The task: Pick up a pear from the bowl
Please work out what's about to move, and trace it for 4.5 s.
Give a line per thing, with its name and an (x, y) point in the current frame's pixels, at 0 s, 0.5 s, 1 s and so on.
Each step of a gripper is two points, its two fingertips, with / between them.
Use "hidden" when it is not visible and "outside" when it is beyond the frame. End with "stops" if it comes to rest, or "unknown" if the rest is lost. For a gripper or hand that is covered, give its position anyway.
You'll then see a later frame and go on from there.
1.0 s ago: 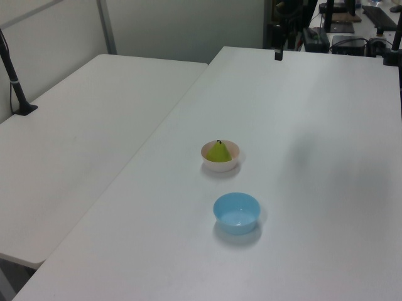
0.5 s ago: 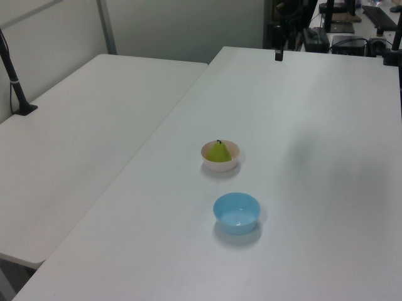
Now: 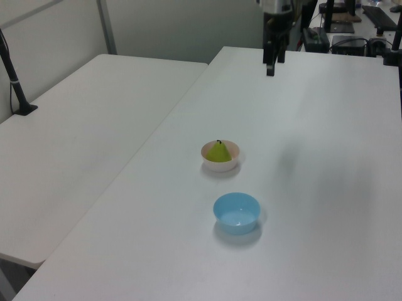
green pear: (219, 154) (219, 154) (219, 154) (220, 153) (222, 151) (222, 150) (229, 135) (250, 99) (272, 109) (274, 122)
gripper: (281, 63)/(271, 75) (244, 99)/(236, 114) (224, 137)/(217, 154) (222, 142)/(214, 158) (222, 141)/(216, 155) (222, 143)/(217, 156) (220, 129)/(215, 141) (250, 92)/(244, 102) (273, 102)/(268, 112) (274, 115)/(270, 126)

